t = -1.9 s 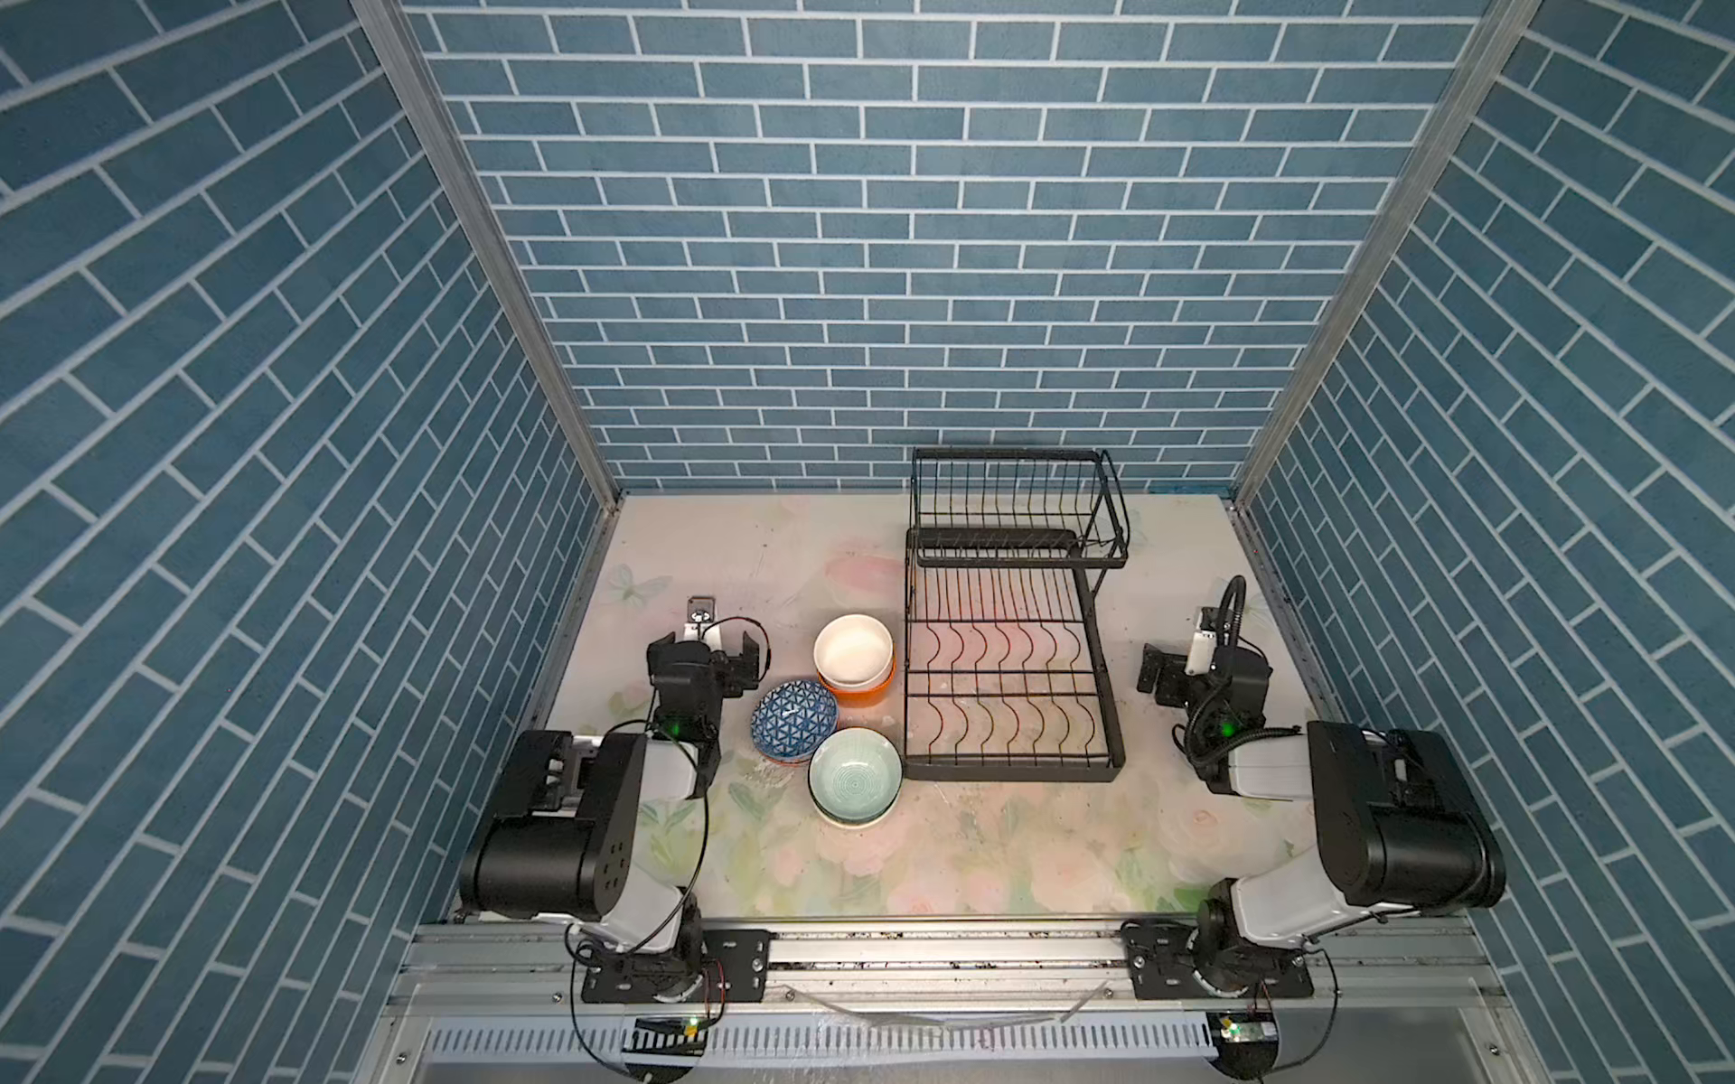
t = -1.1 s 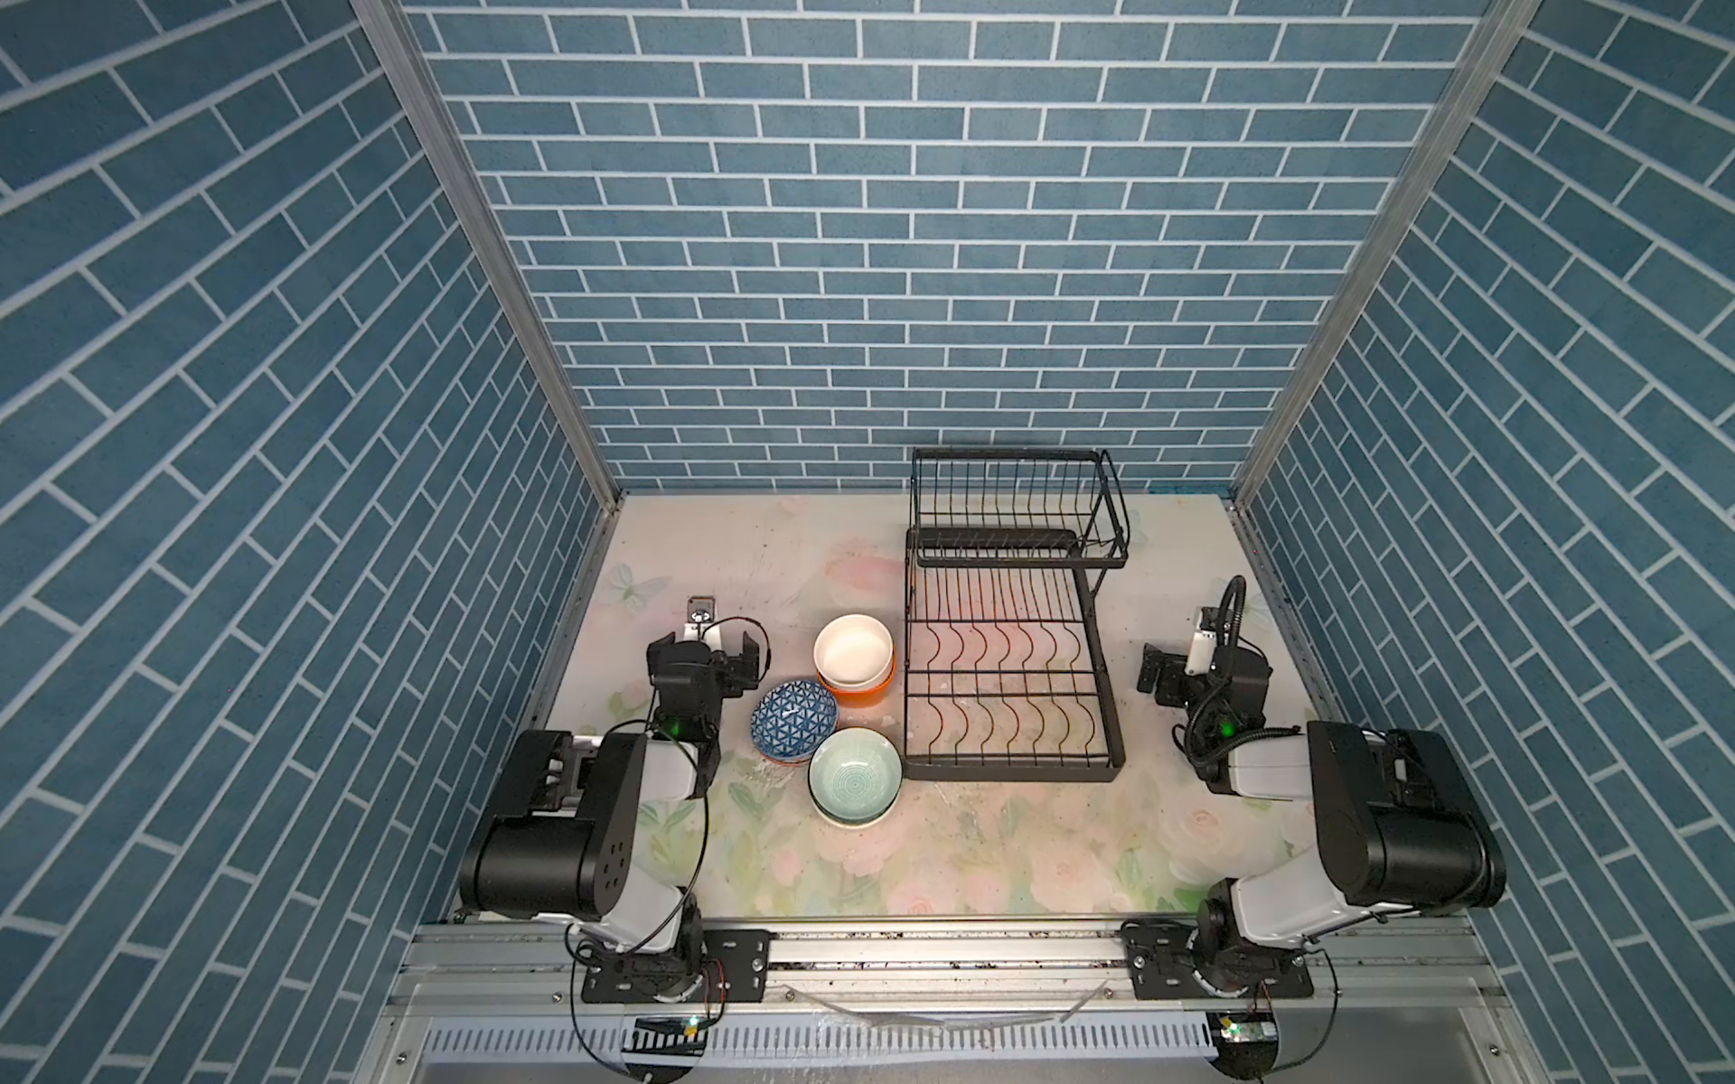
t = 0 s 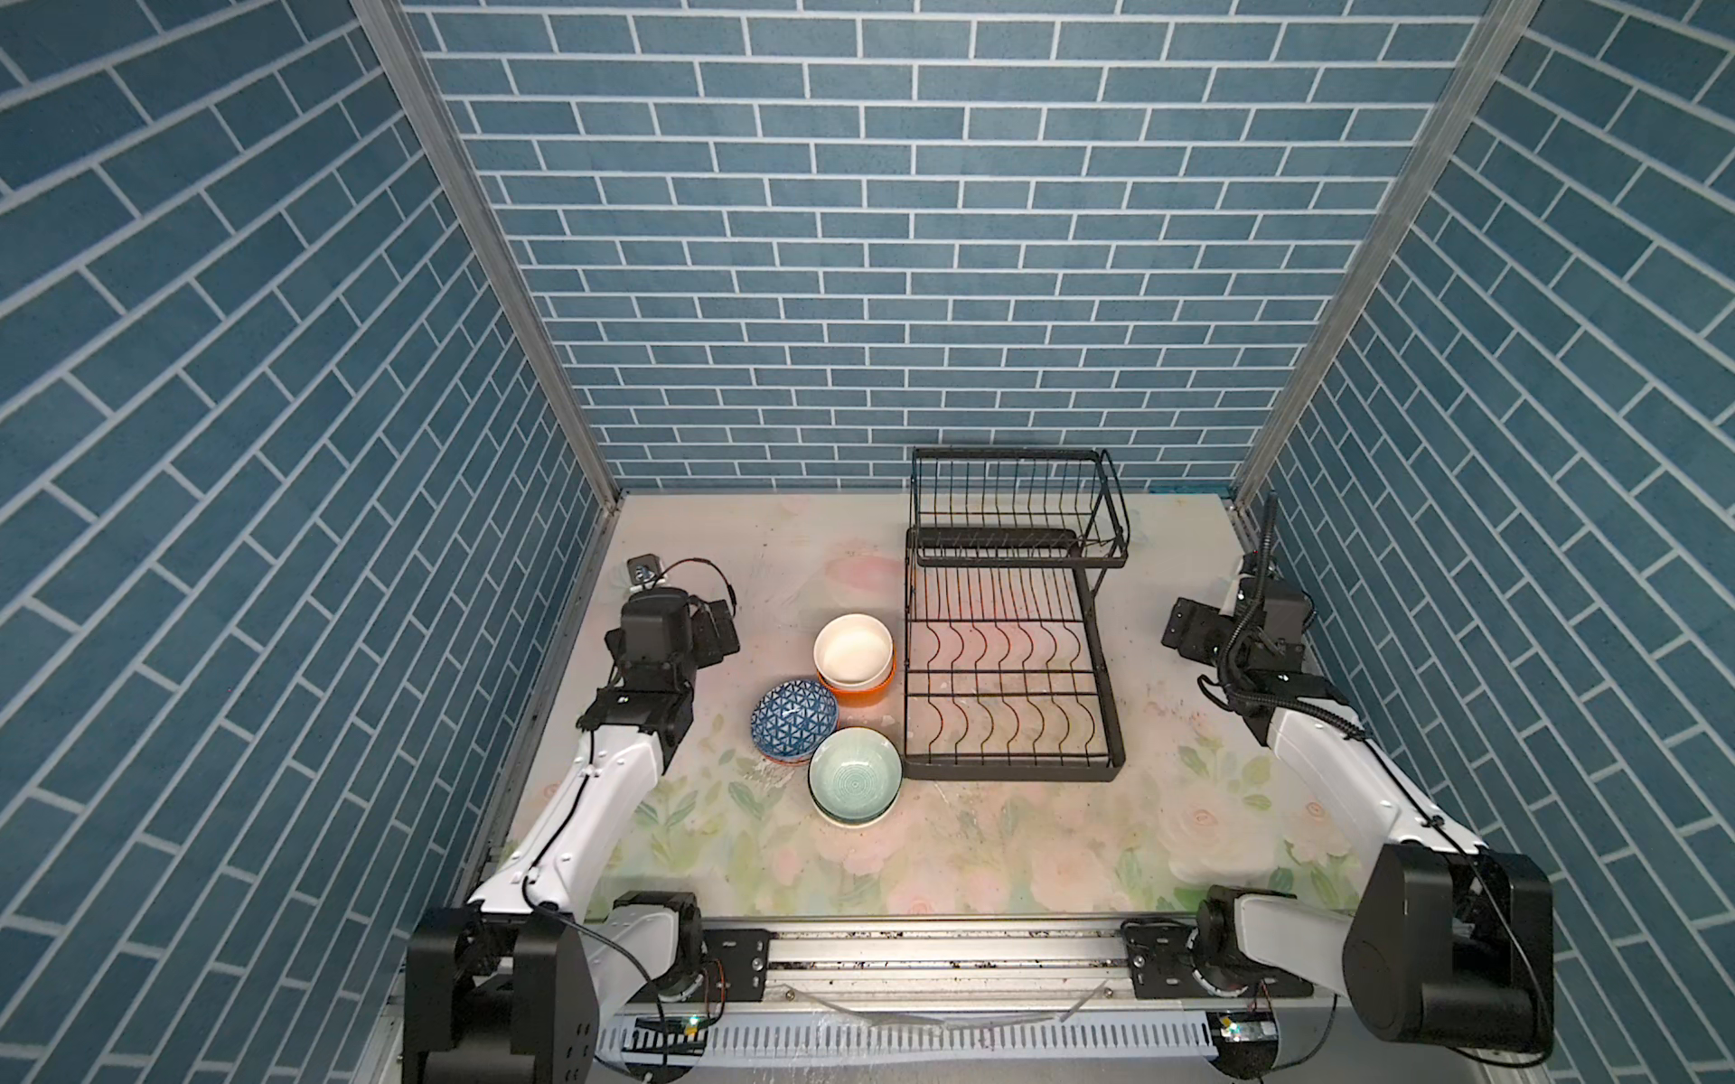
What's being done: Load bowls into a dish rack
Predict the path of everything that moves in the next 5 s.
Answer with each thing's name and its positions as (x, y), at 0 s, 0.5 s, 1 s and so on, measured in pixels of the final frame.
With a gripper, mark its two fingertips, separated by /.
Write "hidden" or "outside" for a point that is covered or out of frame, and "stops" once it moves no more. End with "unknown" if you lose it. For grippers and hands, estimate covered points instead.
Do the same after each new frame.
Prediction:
white bowl: (854, 653) (854, 653) (854, 653) (854, 653) (854, 653) (857, 653) (864, 645) (871, 637) (878, 629) (923, 645) (964, 659)
robot's left gripper: (644, 627)/(716, 608) (682, 685)/(749, 655) (757, 676)/(818, 656) (797, 654)/(842, 645) (810, 653)/(838, 649) (818, 651)/(832, 649) (825, 645)/(831, 645) (828, 643)/(832, 643) (839, 626)/(843, 626) (875, 657)/(879, 657) (932, 666)/(936, 665)
robot's right gripper: (1175, 610)/(1237, 630) (1153, 651)/(1208, 673) (1099, 667)/(1147, 678) (1077, 659)/(1120, 667) (1077, 654)/(1114, 660) (1076, 652)/(1111, 657) (1075, 652)/(1110, 657) (1074, 656)/(1108, 660) (1059, 654)/(1091, 658) (1029, 654)/(1063, 656) (1016, 664)/(1045, 670)

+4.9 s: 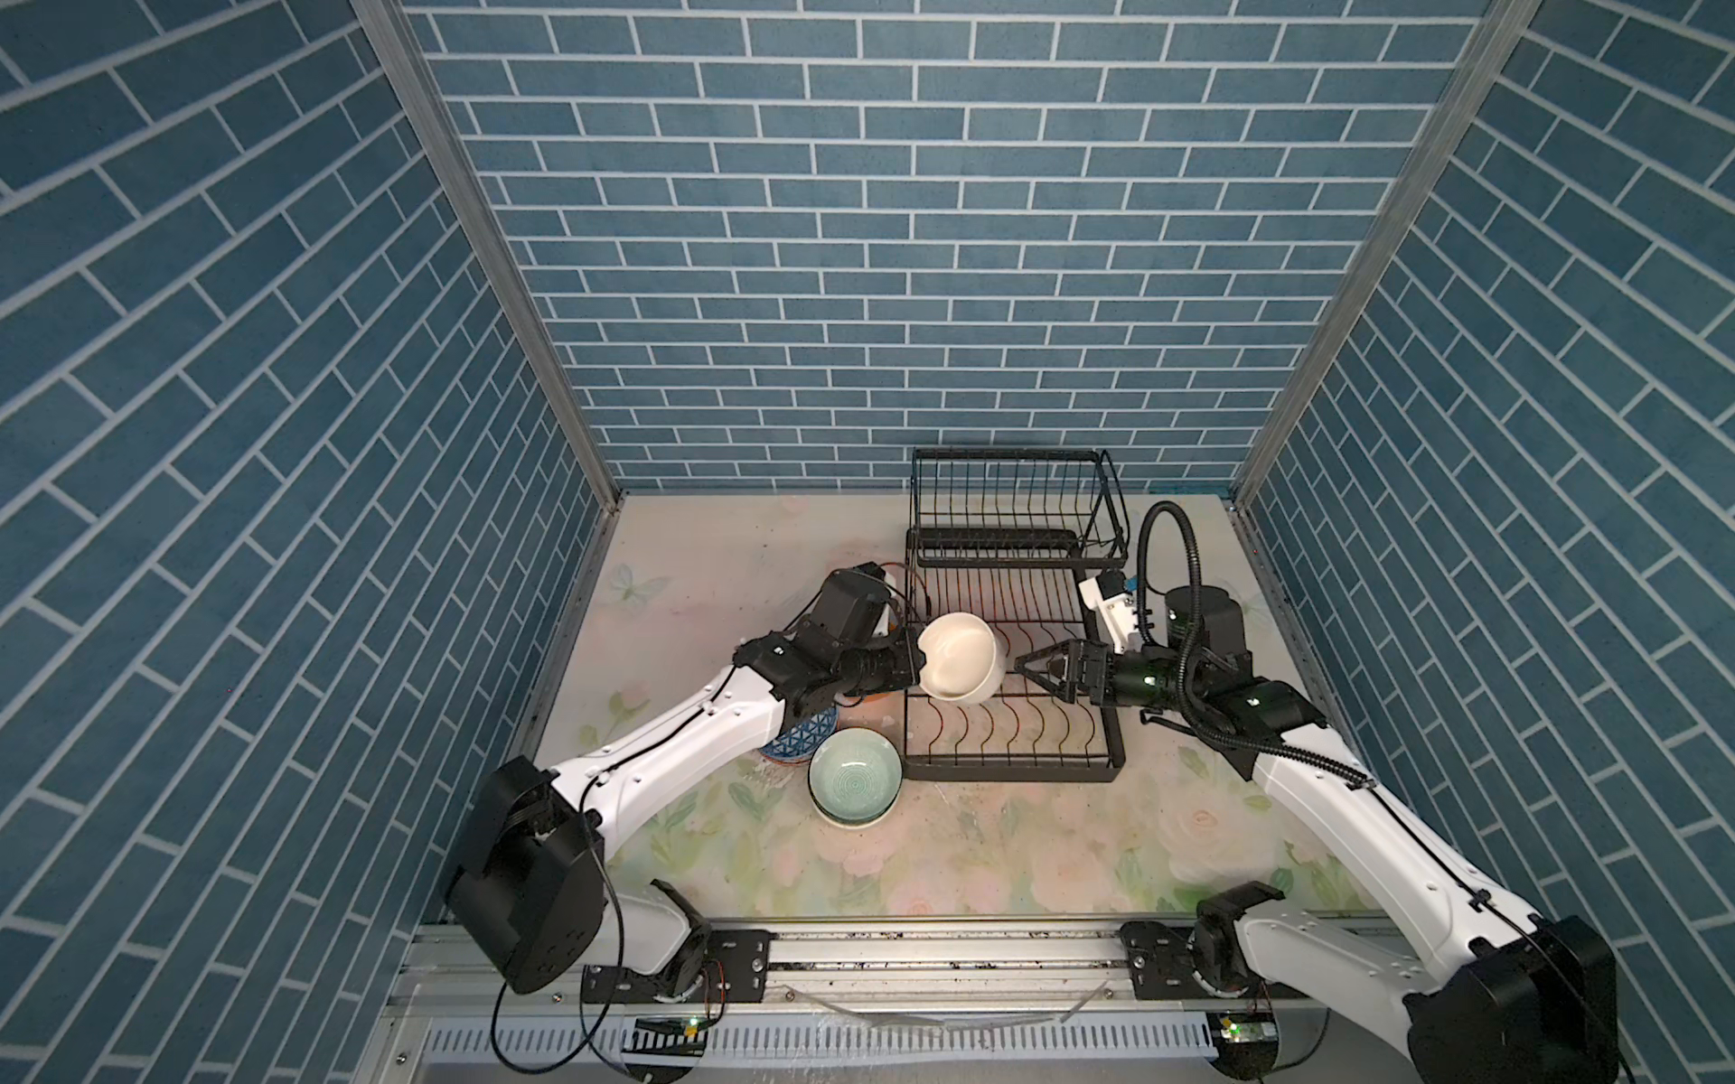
white bowl: (960, 659) (984, 660) (1004, 661) (1009, 661) (1017, 674) (1040, 679) (1036, 661) hidden hidden hidden (1038, 572)
robot's left gripper: (922, 659)/(926, 658) (955, 662)/(959, 661) (969, 660)/(973, 660) (973, 660)/(977, 660) (961, 654)/(992, 650) (882, 631)/(952, 631) (781, 657)/(855, 649) (752, 669)/(826, 655) stops
robot's right gripper: (1017, 663)/(1048, 668) (1015, 666)/(1039, 672) (1013, 664)/(1033, 672) (1017, 662)/(1031, 669) (1023, 680)/(1042, 687) (1041, 684)/(1070, 681) (1024, 678)/(1056, 662) (1022, 656)/(1050, 633) (1018, 640)/(1038, 613) (1023, 619)/(1039, 592) (1030, 601)/(1044, 574)

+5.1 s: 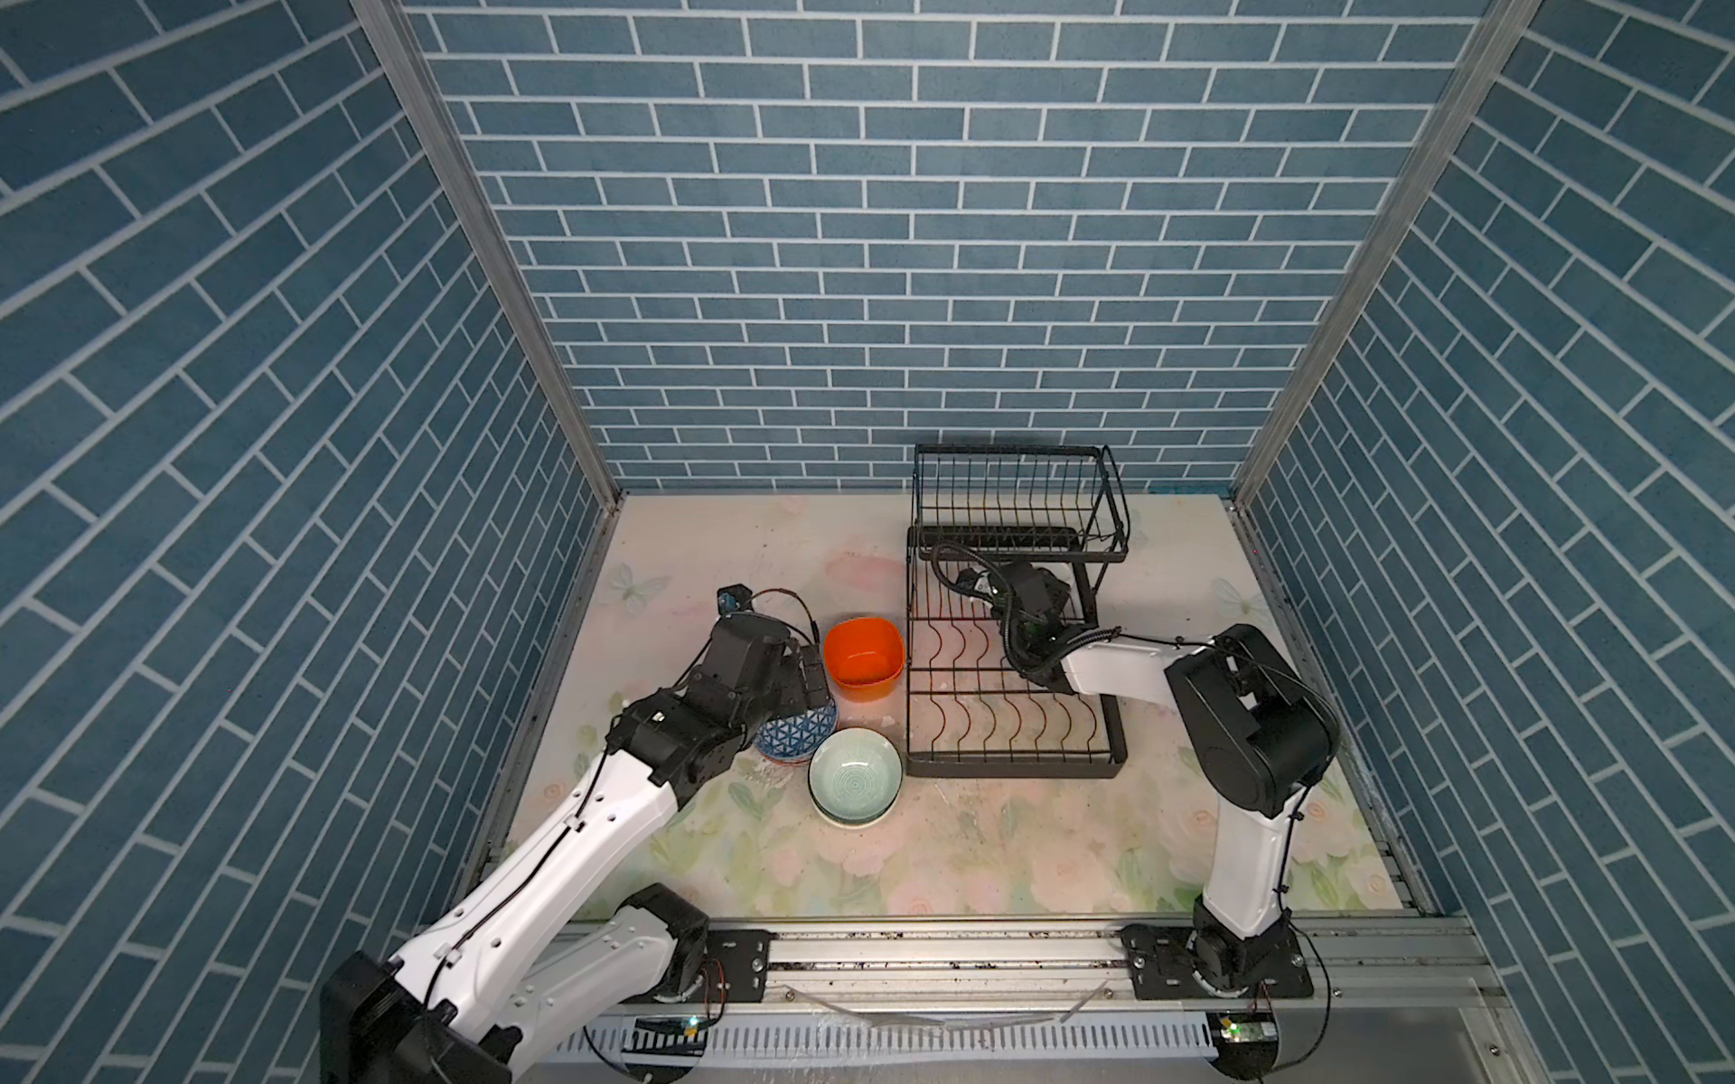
robot's left gripper: (746, 676)/(819, 661) (749, 677)/(821, 663) (750, 679)/(823, 664) (750, 679)/(822, 664) (750, 679)/(822, 664) (749, 679)/(822, 664) (749, 680)/(821, 665) (748, 681)/(820, 666) (746, 682)/(819, 668) (756, 667)/(830, 657) (783, 649)/(850, 648)
robot's right gripper: (1032, 598)/(1045, 571) (1034, 589)/(1046, 562) (1034, 589)/(1046, 563) (1035, 589)/(1050, 564) (1034, 604)/(1055, 570) (1029, 605)/(1056, 569) (1015, 610)/(1045, 574) (1000, 609)/(1037, 576) (985, 649)/(1025, 619) (974, 656)/(1016, 638) (983, 652)/(1023, 643)

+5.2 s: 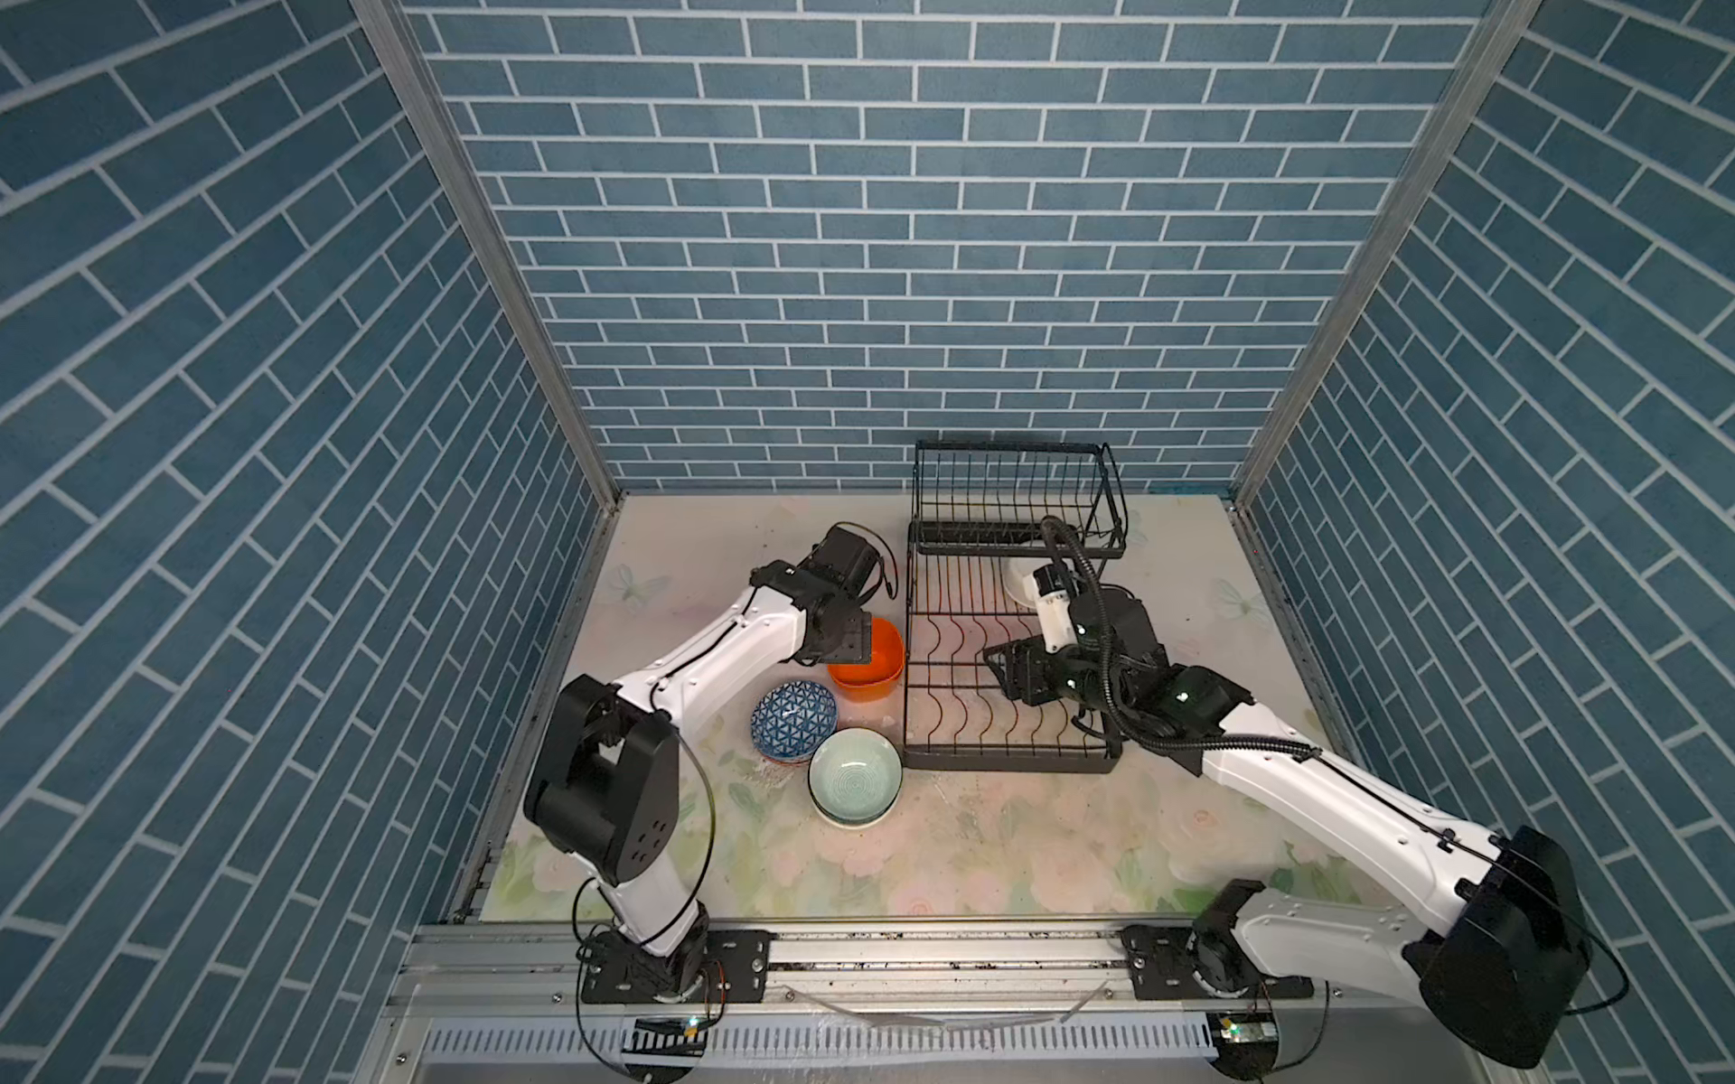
orange bowl: (862, 656) (862, 656) (863, 655) (863, 648) (856, 646) (858, 656) (892, 657) (933, 650) (944, 642) stops
robot's left gripper: (797, 644)/(853, 646) (812, 655)/(847, 656) (822, 657)/(838, 658) (826, 644)/(830, 644) (813, 624)/(817, 624) (816, 656)/(820, 656) (861, 650)/(864, 649) (901, 646)/(904, 646) (916, 639)/(918, 639) (916, 636)/(918, 636) (915, 638)/(933, 636)
robot's right gripper: (985, 654)/(1025, 645) (988, 665)/(1028, 655) (988, 668)/(1028, 659) (987, 670)/(1027, 660) (979, 680)/(1018, 669) (954, 695)/(991, 680) (957, 678)/(998, 666) (955, 670)/(989, 663) (953, 662)/(984, 659) stops

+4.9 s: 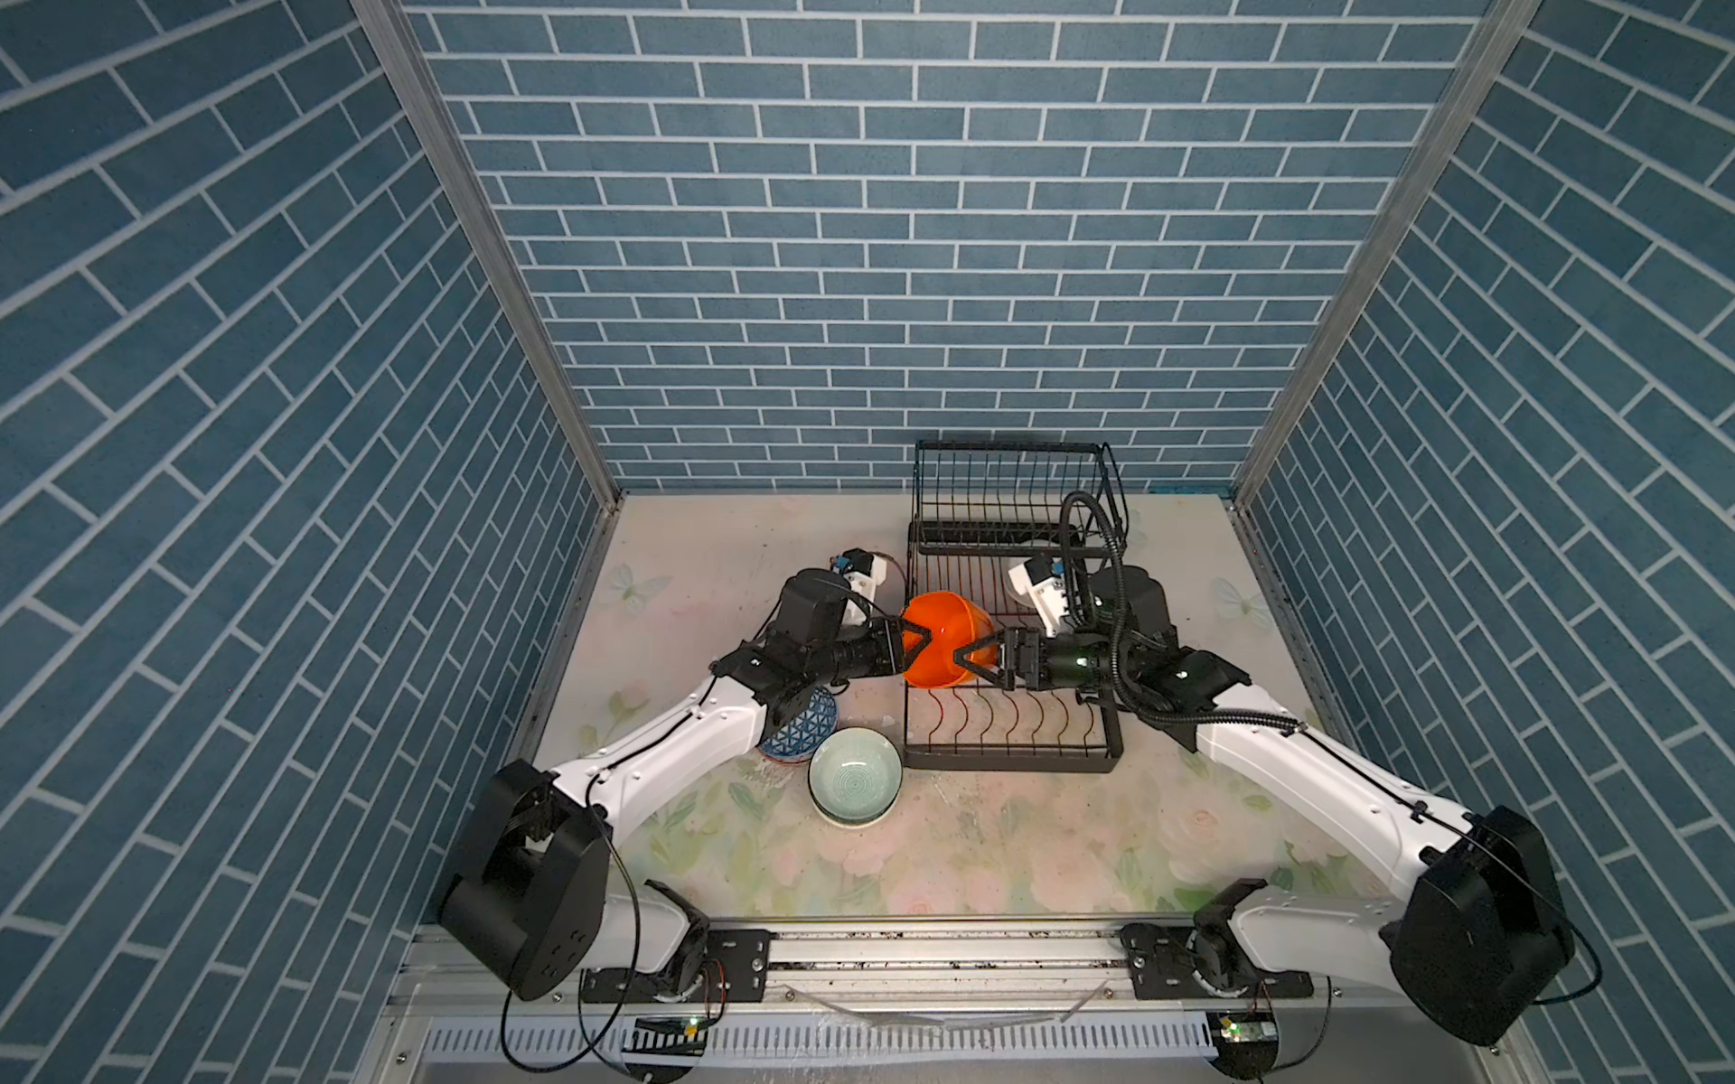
orange bowl: (949, 640) (974, 638) (1005, 638) (1003, 621) (986, 601) (981, 595) (976, 585) (972, 572) (979, 551) stops
robot's left gripper: (916, 637)/(931, 636) (903, 642)/(940, 638) (858, 635)/(917, 633) (800, 648)/(869, 642) (784, 651)/(854, 643) (779, 655)/(850, 648) stops
robot's right gripper: (957, 654)/(985, 655) (976, 654)/(1013, 650) (998, 664)/(1045, 645) (996, 660)/(1041, 629) (979, 639)/(1017, 600) (976, 636)/(1003, 594) (970, 617)/(991, 575) (972, 606)/(985, 565) (981, 591)/(995, 551) stops

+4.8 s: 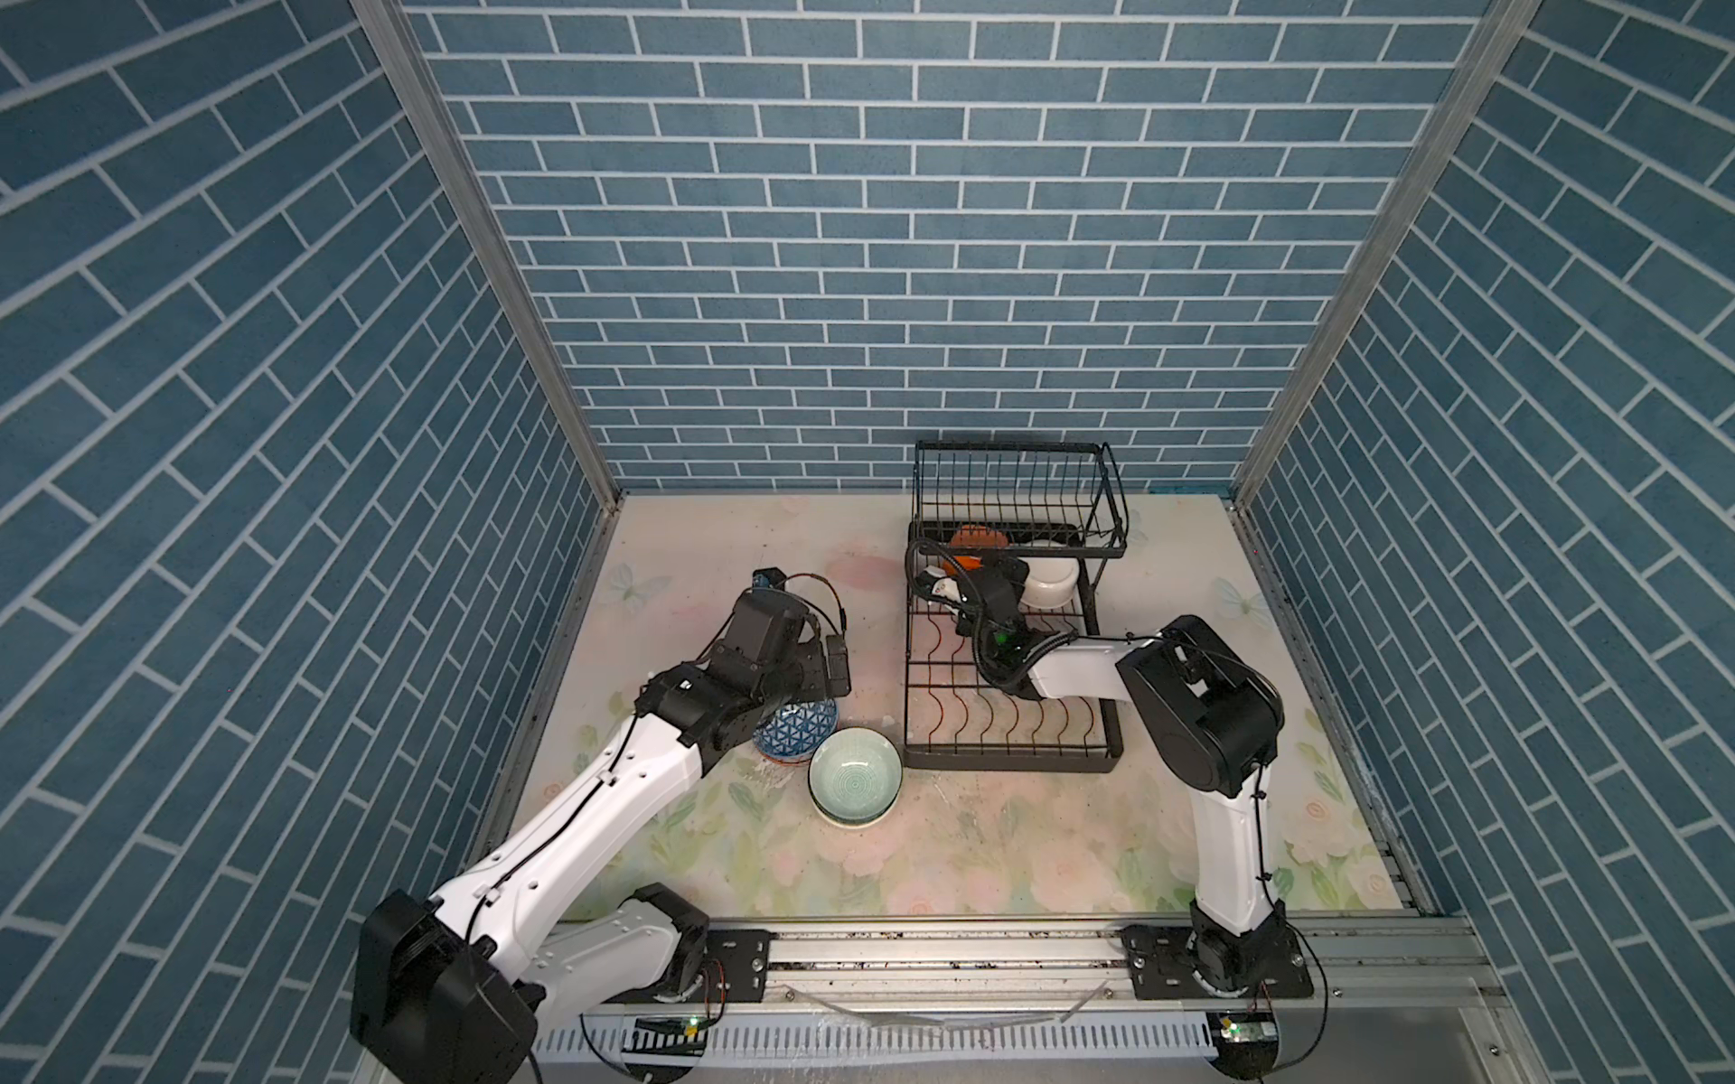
robot's left gripper: (774, 660)/(845, 654) (772, 663)/(843, 655) (771, 669)/(842, 660) (769, 677)/(841, 665) (763, 698)/(835, 684) (756, 724)/(827, 717) (784, 758)/(843, 755) (812, 757)/(844, 756) (810, 751)/(838, 751) (810, 754)/(833, 755) (810, 763)/(825, 763)
robot's right gripper: (978, 598)/(997, 550) (978, 601)/(1003, 552) (976, 610)/(1006, 562) (974, 617)/(1018, 574) (970, 651)/(1025, 628) (978, 659)/(1029, 649) (983, 669)/(1029, 657) stops

